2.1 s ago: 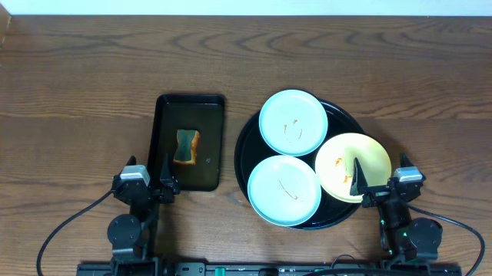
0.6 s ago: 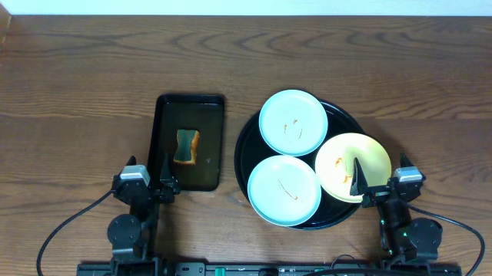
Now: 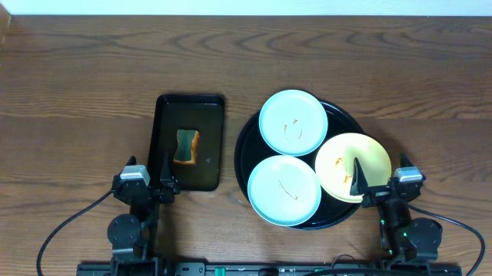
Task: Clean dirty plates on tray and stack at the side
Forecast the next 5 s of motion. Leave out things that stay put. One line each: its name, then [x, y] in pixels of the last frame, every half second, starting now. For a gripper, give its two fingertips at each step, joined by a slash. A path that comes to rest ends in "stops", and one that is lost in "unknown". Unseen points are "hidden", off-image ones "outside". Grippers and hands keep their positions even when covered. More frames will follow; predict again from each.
robot's left gripper: [135, 155]/[169, 155] [141, 162]/[173, 162] [138, 156]/[171, 155] [140, 155]/[171, 149] [164, 136]/[194, 136] [179, 146]/[206, 149] [175, 145]/[202, 148] [181, 141]/[194, 143] [186, 146]/[188, 146] [175, 139]/[195, 141] [184, 143]/[191, 143]
robot's right gripper: [356, 159]/[398, 154] [356, 162]/[395, 160] [349, 161]/[385, 164] [331, 165]/[361, 165] [311, 191]/[334, 192] [306, 198]/[323, 200] stops

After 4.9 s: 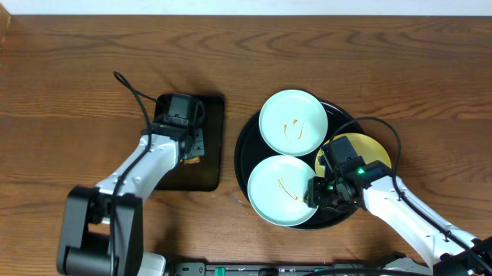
orange and green sponge: [190, 146] [188, 141] [182, 112] [178, 92] [178, 91] [190, 106] [209, 132] [217, 139] [208, 118] [194, 98] [181, 89]
black rectangular water tray: [186, 142] [186, 142] [186, 142] [186, 142] [186, 142] [189, 142] [194, 142] [197, 143] stops
robot's left gripper: [177, 141]/[196, 142] [187, 141]/[188, 141] [181, 115]/[183, 115] [173, 91]/[175, 91] [172, 88]/[174, 88] [184, 117]/[185, 117] [205, 144]/[206, 144] [227, 143]/[229, 144] [217, 124]/[219, 124] [191, 100]/[192, 100] [180, 92]/[182, 92]

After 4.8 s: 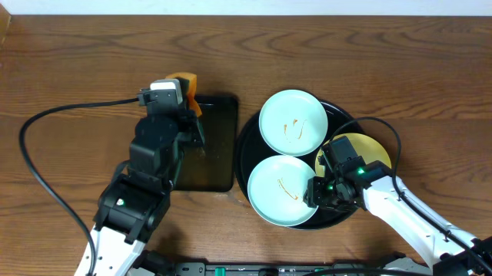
orange and green sponge: [183, 94] [177, 81] [176, 80] [175, 79] [175, 79] [185, 83] hidden hidden hidden hidden hidden
robot's left gripper: [183, 96]/[185, 96] [176, 82]/[178, 82] [173, 81]/[175, 81] [173, 81]/[175, 81] [173, 81]/[175, 81] [182, 82]/[184, 83] [200, 109]/[201, 109] [203, 134]/[204, 134] [204, 134]/[205, 135] [204, 135]/[205, 136] [254, 149]/[256, 150]

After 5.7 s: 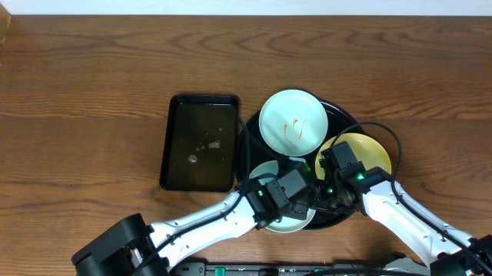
orange and green sponge: hidden [297, 202] hidden hidden hidden [204, 151] stops
light blue plate: [281, 196] [281, 196] [280, 196] [278, 196] [280, 191] [299, 172] [312, 162] [309, 150] [303, 142] [319, 135] [371, 127]
robot's left gripper: [300, 199]/[302, 200] [303, 201]/[305, 201] [270, 177]/[271, 177] [253, 169]/[254, 170] [202, 145]/[204, 145] [197, 146]/[198, 146] [198, 149]/[200, 149] stops
robot's right gripper: [313, 202]/[313, 202] [313, 202]/[313, 202] [312, 202]/[312, 202] [311, 200]/[312, 200] [310, 189]/[310, 189] [335, 163]/[335, 163] [351, 147]/[351, 147] [331, 138]/[331, 138] [325, 130]/[325, 130] [334, 132]/[334, 132] [424, 138]/[424, 138]

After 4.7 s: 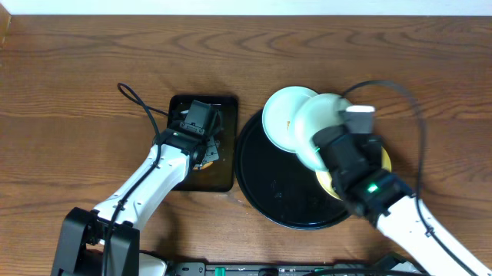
orange and green sponge: [203, 153] [203, 153] [203, 153] [203, 153] [203, 153] [209, 154] [226, 154] [273, 167] [287, 183] [296, 192] hidden
light blue plate: [325, 132] [390, 136] [428, 155] stops
light blue plate: [297, 120] [297, 120] [297, 120] [297, 120] [297, 120] [295, 120] [295, 120] [295, 119] [296, 118] [310, 119] [332, 121]
yellow plate: [353, 168] [353, 168] [353, 168] [353, 168] [353, 168] [335, 175] [315, 183] [304, 185] [299, 185] [290, 179] [282, 168]
robot's left gripper: [198, 150]/[199, 150] [198, 151]/[199, 151] [198, 151]/[199, 151] [198, 151]/[199, 151] [198, 151]/[199, 151] [198, 151]/[199, 151] [218, 150]/[219, 150] [283, 166]/[285, 166] [308, 188]/[309, 188] [276, 174]/[278, 174] [276, 163]/[277, 163]
robot's right gripper: [366, 131]/[366, 131] [456, 154]/[456, 154] [462, 160]/[467, 166] [393, 165]/[406, 177] [371, 189]/[379, 195] [364, 194]/[364, 194] [348, 192]/[348, 192] [338, 189]/[338, 189] [335, 189]/[335, 189] [335, 190]/[335, 190] [325, 177]/[334, 179]

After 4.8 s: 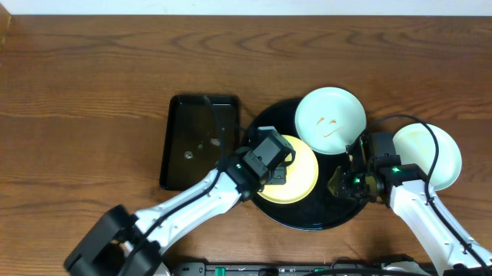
yellow plate: [282, 169] [281, 167] [279, 170] [278, 175] [296, 152] [307, 139] [325, 134] [350, 129] [404, 123] [421, 146] [427, 156]
robot's left gripper: [276, 164]/[277, 164] [274, 160]/[276, 160] [260, 158]/[261, 158] [253, 150]/[254, 150] [205, 136]/[207, 136] [202, 151]/[203, 151] stops
robot's right gripper: [328, 184]/[339, 186] [312, 172]/[321, 172] [309, 178]/[310, 178] [310, 172]/[310, 172] [333, 143]/[333, 143] [346, 134]/[346, 134] [336, 126]/[336, 126] [378, 129]/[378, 129] [441, 143]/[441, 143] [458, 157]/[469, 172] [378, 134]/[393, 142]

